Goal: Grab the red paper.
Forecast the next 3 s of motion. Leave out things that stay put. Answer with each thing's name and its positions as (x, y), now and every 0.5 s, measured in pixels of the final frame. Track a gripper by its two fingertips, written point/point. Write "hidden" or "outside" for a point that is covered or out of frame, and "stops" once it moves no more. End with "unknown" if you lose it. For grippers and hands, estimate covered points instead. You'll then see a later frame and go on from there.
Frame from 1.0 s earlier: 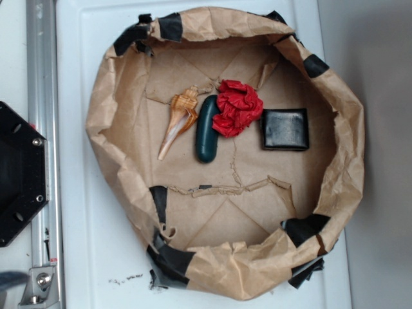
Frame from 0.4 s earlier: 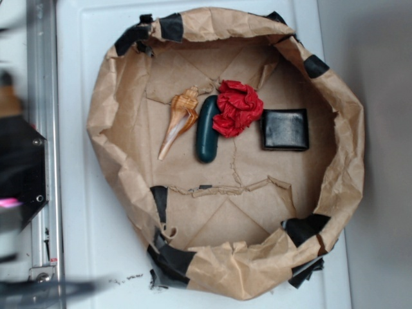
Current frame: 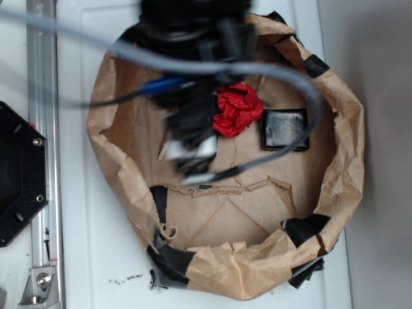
crumpled red paper: (237, 108) (237, 108) (237, 109) (238, 113) (239, 125) (256, 116) (241, 153)
dark green toy cucumber: (207, 129) (207, 129) (207, 129) (205, 131) (196, 144) stops
black leather wallet: (285, 129) (285, 129) (286, 131) (288, 135) (292, 143) stops
black robot gripper: (161, 90)/(216, 87) (201, 97)/(255, 96) (213, 104)/(265, 106) (219, 110)/(267, 115) (223, 120)/(257, 126) (237, 109)/(271, 115) (224, 143)/(259, 151)

